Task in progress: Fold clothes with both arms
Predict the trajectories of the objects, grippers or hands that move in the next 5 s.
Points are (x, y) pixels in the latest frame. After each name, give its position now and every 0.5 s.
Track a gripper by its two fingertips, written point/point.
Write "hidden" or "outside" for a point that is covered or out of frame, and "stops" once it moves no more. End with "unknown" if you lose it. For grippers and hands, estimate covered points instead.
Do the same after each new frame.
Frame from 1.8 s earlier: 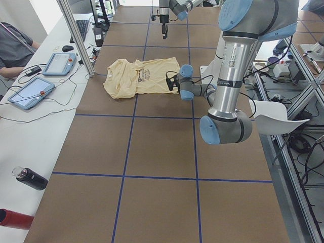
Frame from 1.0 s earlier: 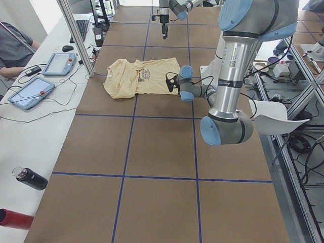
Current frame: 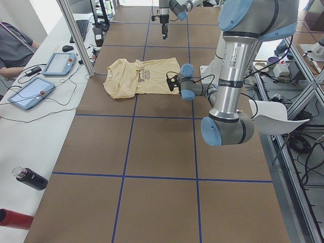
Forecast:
robot's left gripper: (179, 93)/(176, 84) (180, 94)/(176, 85) (180, 94)/(176, 85) (180, 94)/(177, 86) (180, 93)/(177, 86) (179, 91)/(178, 88) (178, 88)/(178, 88) (179, 84)/(179, 83) stops
robot's right gripper: (165, 40)/(166, 38) (165, 40)/(166, 38) (165, 40)/(166, 38) (165, 40)/(166, 38) (165, 40)/(166, 38) (165, 40)/(166, 38) (165, 40)/(166, 38) (167, 43)/(169, 41) (173, 52)/(174, 49) (177, 57)/(178, 53) (176, 58)/(176, 54)

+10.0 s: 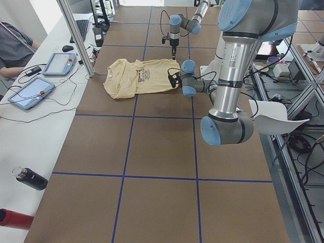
pale yellow T-shirt: (141, 77) (146, 75) (151, 73) (157, 72) (164, 71) (168, 71) (164, 71) (161, 71) (158, 71) (155, 71) (154, 71)
robot's left gripper: (179, 85)/(179, 85) (179, 85)/(179, 85) (183, 85)/(183, 85) (196, 84)/(196, 83) (206, 78)/(206, 78) (210, 73)/(210, 73) (205, 71)/(205, 70) (189, 68)/(189, 68) (170, 66)/(170, 66) (157, 68)/(156, 68) (154, 68)/(154, 67)
robot's right gripper: (174, 60)/(174, 59) (177, 56)/(177, 56) (182, 51)/(182, 51) (188, 46)/(188, 46) (194, 44)/(194, 44) (198, 43)/(198, 43) (190, 43)/(190, 43) (175, 37)/(175, 37) (161, 35)/(161, 35) (153, 36)/(153, 36) (149, 33)/(149, 33)

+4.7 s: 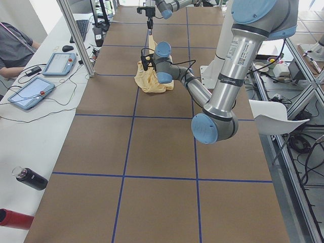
robot's left gripper: (155, 69)/(154, 68) (156, 67)/(156, 66) (163, 65)/(163, 65) (160, 68)/(160, 68) (152, 73)/(152, 73) (148, 78)/(148, 77) (146, 80)/(146, 80) (141, 80)/(141, 79) (138, 84)/(138, 83) (136, 86)/(136, 86) (137, 88)/(135, 82)
robot's right gripper: (150, 35)/(150, 35) (149, 33)/(149, 33) (154, 32)/(154, 32) (153, 33)/(153, 33) (149, 36)/(149, 36) (146, 41)/(146, 41) (145, 46)/(145, 46) (144, 48)/(144, 48) (143, 50)/(143, 50) (142, 51)/(142, 51) (140, 51)/(141, 51)

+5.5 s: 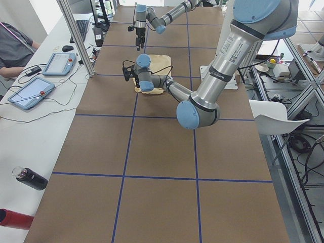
pale yellow T-shirt: (153, 74) (153, 74) (153, 74) (153, 74) (153, 74) (155, 73) (157, 71) (163, 70) (170, 69) (176, 68) (176, 68)
robot's left gripper: (137, 86)/(133, 74) (137, 82)/(134, 70) (137, 81)/(134, 69) (137, 82)/(134, 70) (137, 82)/(134, 70) (137, 82)/(134, 70) (138, 81)/(134, 70) (138, 81)/(135, 69) (138, 82)/(135, 71) (139, 81)/(136, 69) (148, 80)/(145, 69)
robot's right gripper: (139, 51)/(142, 49) (144, 56)/(147, 53) (149, 59)/(151, 56) (149, 60)/(152, 57) (150, 59)/(151, 59) (150, 58)/(150, 58) (156, 54)/(156, 54) (171, 54)/(171, 54) (183, 55)/(183, 55) (187, 55)/(187, 54) (172, 49)/(172, 48)

